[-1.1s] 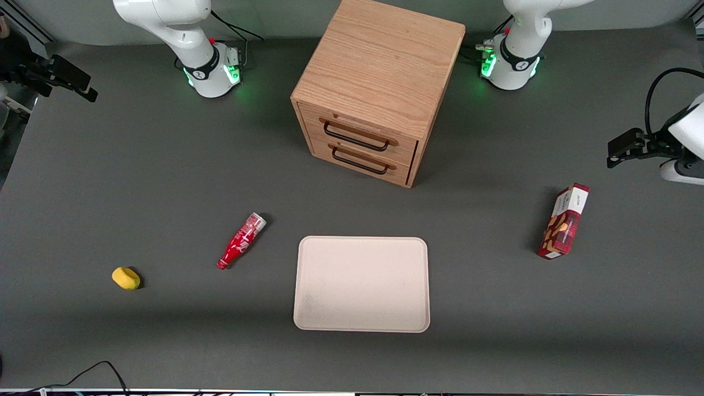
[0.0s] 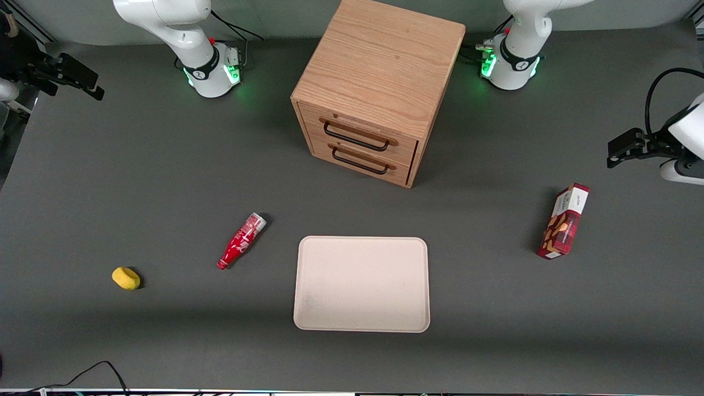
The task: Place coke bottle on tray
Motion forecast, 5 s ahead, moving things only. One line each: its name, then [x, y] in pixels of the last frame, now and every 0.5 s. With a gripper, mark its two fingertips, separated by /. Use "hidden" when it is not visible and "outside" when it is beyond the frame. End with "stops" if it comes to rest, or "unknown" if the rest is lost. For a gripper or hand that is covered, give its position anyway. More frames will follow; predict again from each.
red coke bottle: [242, 240] [242, 240] [242, 240] [242, 240] [242, 240] [242, 240] [242, 240] [238, 240] [225, 228] [233, 219] [280, 239]
gripper: [59, 93]/[102, 97] [110, 134]/[149, 143] [169, 179]/[201, 193] [204, 207]/[232, 222] [222, 223]/[246, 241] [237, 228]/[258, 244] [238, 231]/[256, 244] [239, 235]/[252, 243] [208, 222]/[225, 229] [221, 207]/[242, 210] [279, 235]/[299, 235]

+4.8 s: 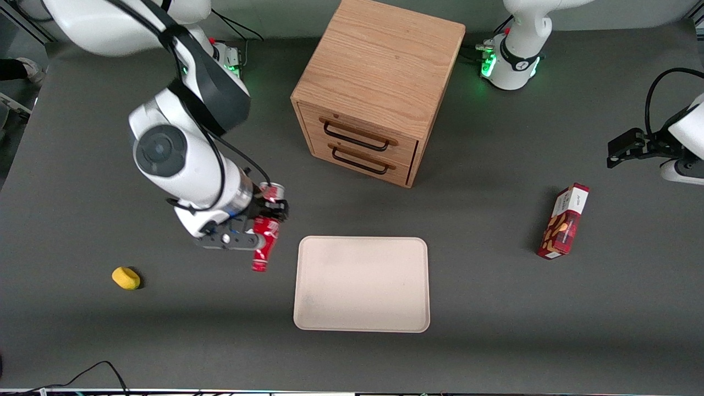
red coke bottle: [267, 224] [297, 258] [311, 268] [307, 276] [310, 278] [312, 278] [313, 278] [315, 277] stops
gripper: [259, 218]/[280, 218] [293, 253]/[311, 251] [304, 262]/[321, 259] [300, 271]/[317, 269] [304, 273]/[320, 271] [302, 272]/[328, 269] [299, 274]/[327, 270] [297, 275]/[325, 271] [295, 276]/[324, 273] [283, 285]/[314, 282] [221, 242]/[261, 242]

